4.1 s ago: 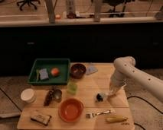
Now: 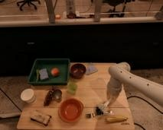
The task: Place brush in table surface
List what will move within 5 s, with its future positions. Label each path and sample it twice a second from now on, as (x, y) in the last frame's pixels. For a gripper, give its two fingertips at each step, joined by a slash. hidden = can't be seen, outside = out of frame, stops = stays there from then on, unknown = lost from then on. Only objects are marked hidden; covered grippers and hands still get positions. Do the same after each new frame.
white dish brush with black bristles: (105, 105) (104, 104) (104, 102) stops
robot's right gripper: (114, 105)/(107, 98) (117, 106)/(104, 96) (119, 106)/(104, 94) stops

